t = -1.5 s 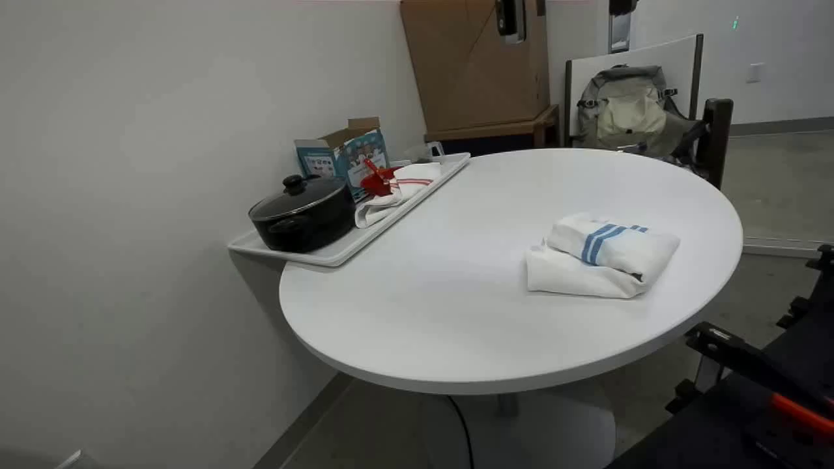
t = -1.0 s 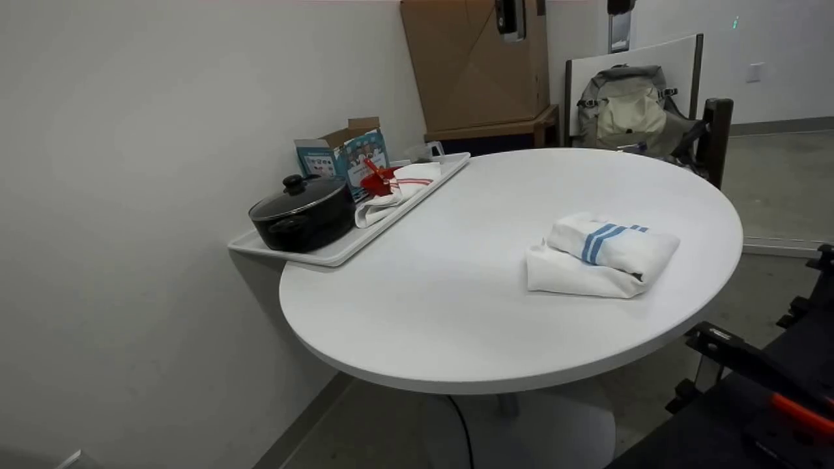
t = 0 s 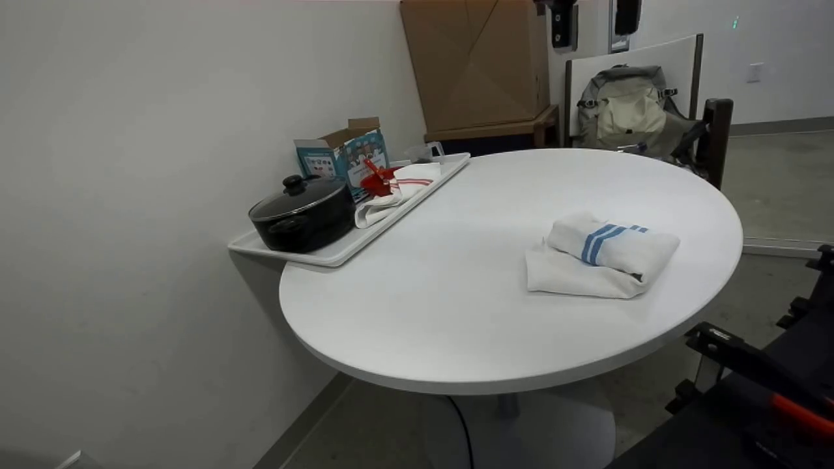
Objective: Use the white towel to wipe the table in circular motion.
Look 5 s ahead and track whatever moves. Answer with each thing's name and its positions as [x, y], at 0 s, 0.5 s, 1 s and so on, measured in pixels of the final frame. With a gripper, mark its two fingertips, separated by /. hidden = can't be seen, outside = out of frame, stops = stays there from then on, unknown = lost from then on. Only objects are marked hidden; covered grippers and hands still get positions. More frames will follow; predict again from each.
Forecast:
white towel with blue stripes: [602, 257] [602, 257] [602, 257] [602, 257] [602, 257] [602, 257] [602, 258] [600, 262] [587, 267] [574, 272] [571, 275]
gripper: [624, 32]/[568, 51] [617, 81]/[571, 101] [597, 113]/[557, 137] [602, 139]/[562, 161] [607, 181]/[569, 204] [610, 213]/[577, 238] [596, 231]/[565, 258] [591, 258]/[573, 276] [572, 275]/[571, 276] [558, 285]/[555, 288] [555, 283]/[548, 292]

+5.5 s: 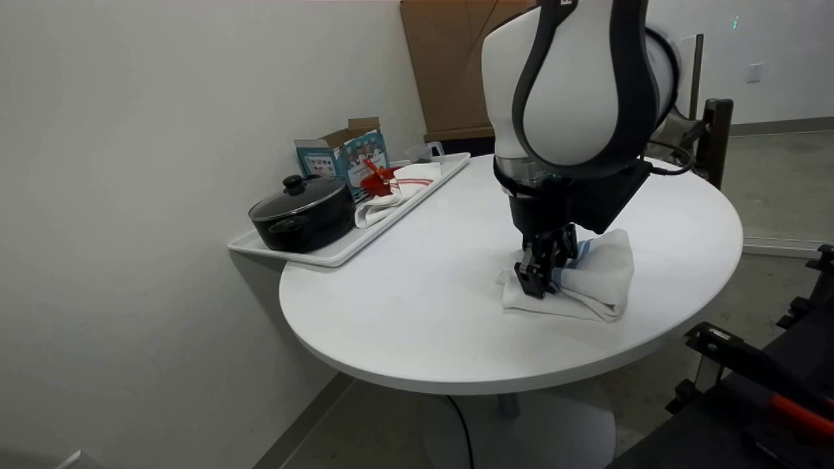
white towel with blue stripes: [568, 278] [575, 280] [581, 282] [571, 289] [510, 277] [550, 235] [560, 264] [553, 294] [532, 245] [591, 230] [571, 268]
gripper: [550, 297]/[549, 298] [555, 288]/[539, 308] [562, 280]/[553, 289] [561, 289]/[559, 291] [493, 285]/[490, 287] [529, 233]/[527, 234] [592, 247]/[589, 248] [521, 312]/[519, 314] [508, 250]/[506, 252] [589, 228]/[586, 229] [556, 285]/[554, 287]

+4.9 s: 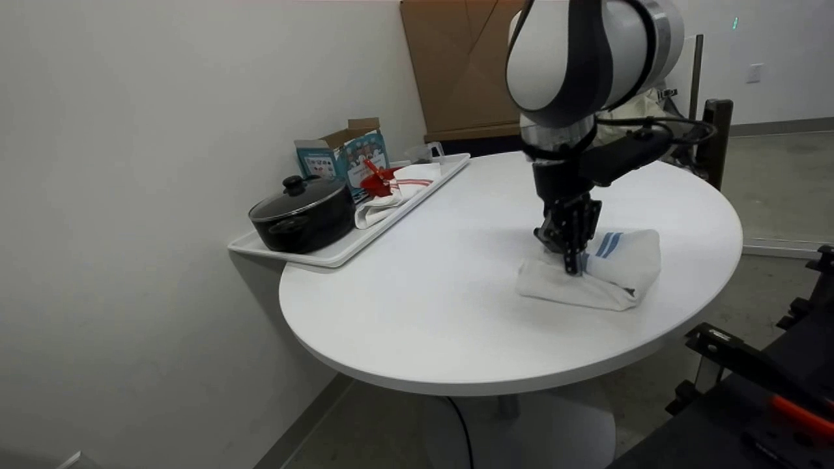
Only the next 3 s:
white towel with blue stripes: [590, 270] [518, 264] [553, 227] [579, 255] [525, 252] [510, 247] [526, 242]
gripper: [577, 271]/[575, 273] [504, 274]/[501, 276] [548, 223]/[545, 224] [568, 263]/[565, 266] [488, 291]/[486, 294] [504, 226]/[501, 228] [519, 244]/[505, 252]

